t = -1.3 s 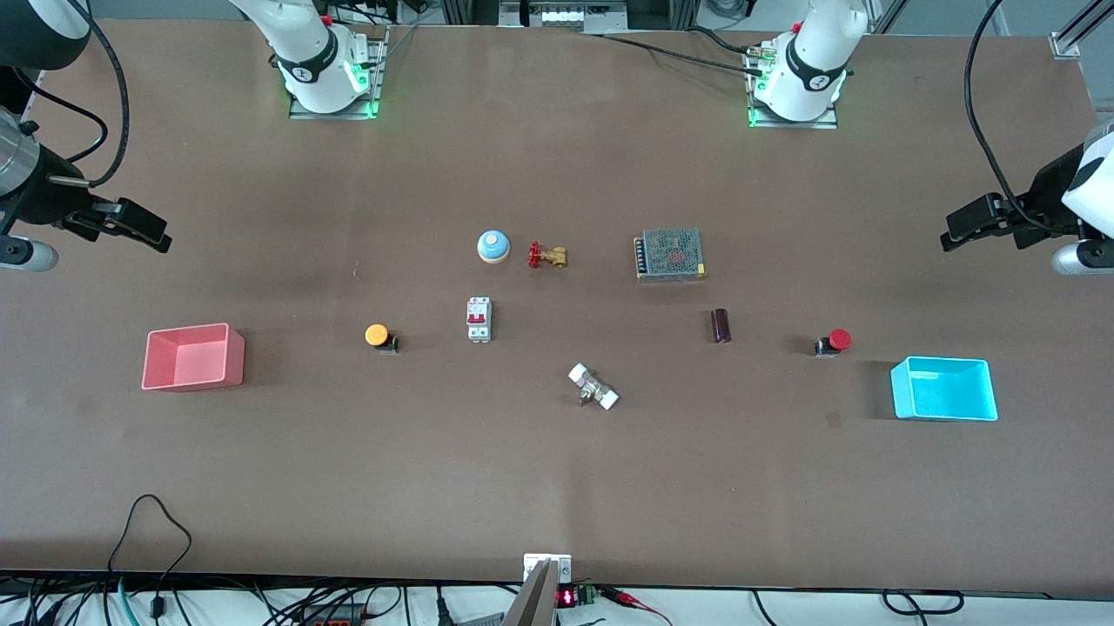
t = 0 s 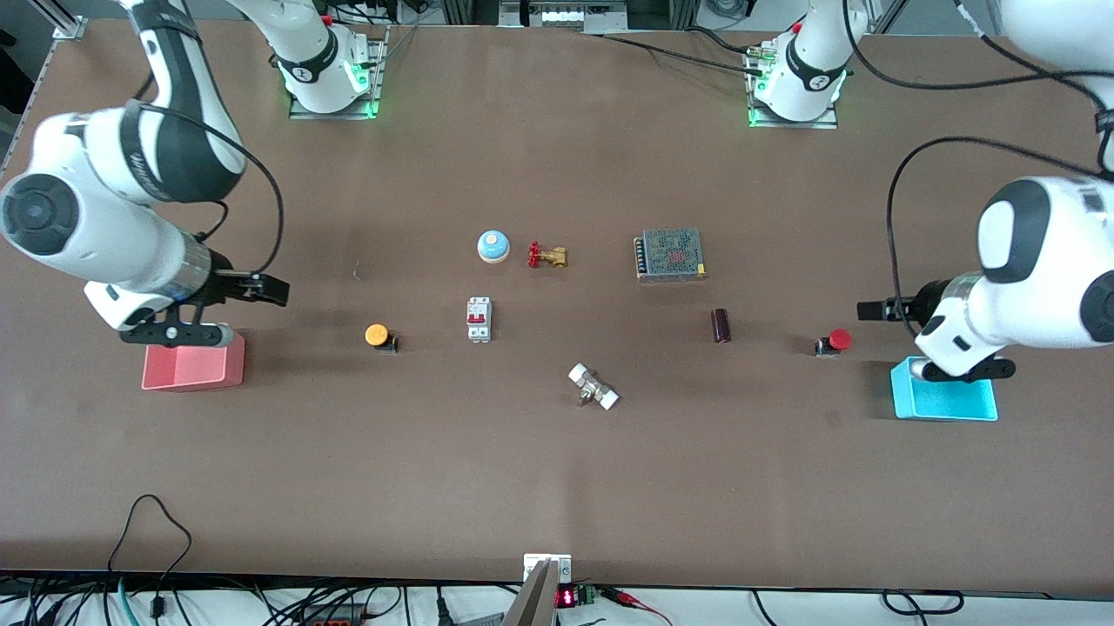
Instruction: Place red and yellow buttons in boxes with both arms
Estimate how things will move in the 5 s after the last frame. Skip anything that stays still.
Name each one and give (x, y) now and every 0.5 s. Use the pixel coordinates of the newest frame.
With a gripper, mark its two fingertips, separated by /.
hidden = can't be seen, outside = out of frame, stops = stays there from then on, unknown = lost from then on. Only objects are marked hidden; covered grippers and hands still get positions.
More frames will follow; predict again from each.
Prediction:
yellow button: (381, 337) (381, 337) (381, 337) (381, 337) (381, 337) (381, 337) (352, 345) (238, 341) (210, 350) (192, 360) (181, 366)
red button: (834, 343) (834, 343) (834, 343) (834, 343) (835, 343) (852, 344) (943, 337) (959, 364) (956, 376) (952, 386) (948, 393)
robot's left gripper: (860, 309)/(913, 306) (830, 343)/(877, 344) (817, 342)/(862, 343) (813, 336)/(858, 337) (817, 337)/(847, 338) (834, 338)/(853, 339) (935, 325)/(956, 323) (947, 356)/(968, 356) (958, 376)/(979, 375) (944, 376)/(963, 375) (934, 388)/(953, 387)
robot's right gripper: (224, 298)/(280, 300) (297, 316)/(347, 319) (332, 330)/(379, 331) (345, 336)/(391, 336) (355, 339)/(400, 338) (371, 343)/(394, 342) (350, 350)/(371, 350) (221, 343)/(244, 342) (161, 347)/(184, 345) (158, 372)/(180, 370) (174, 370)/(195, 367)

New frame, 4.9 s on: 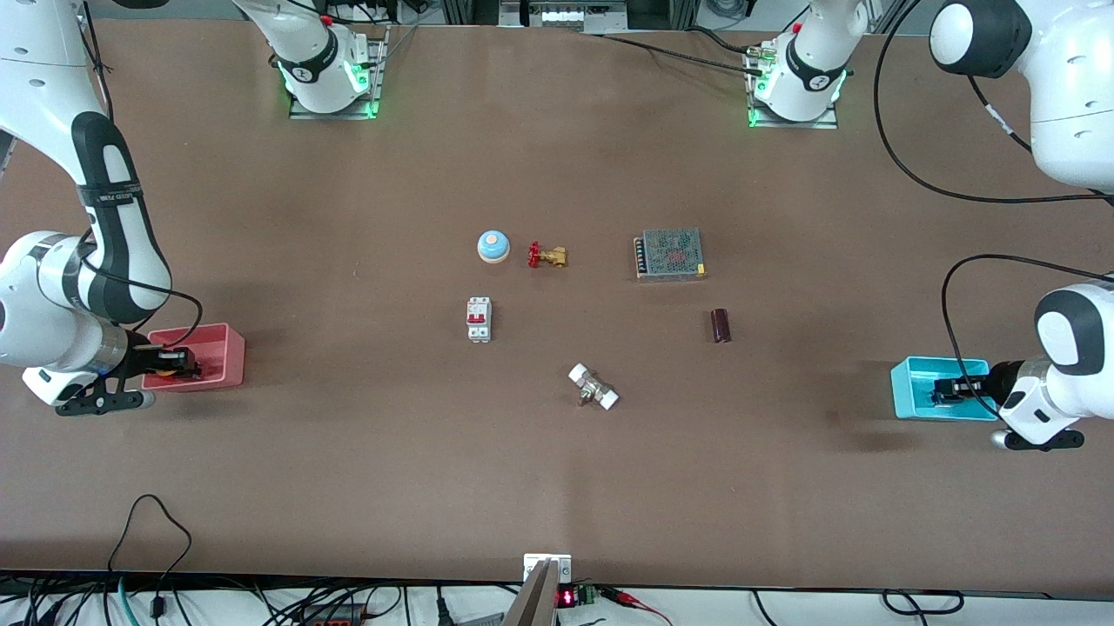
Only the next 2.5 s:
robot's left gripper: (937, 386)/(957, 385) (929, 387)/(948, 386) (923, 390)/(963, 389) (968, 391)/(1020, 391) (942, 334)/(1002, 335) (943, 267)/(1010, 269)
robot's right gripper: (170, 371)/(192, 368) (186, 366)/(206, 364) (187, 365)/(214, 362) (170, 368)/(216, 363) (129, 354)/(183, 345) (70, 287)/(142, 272)

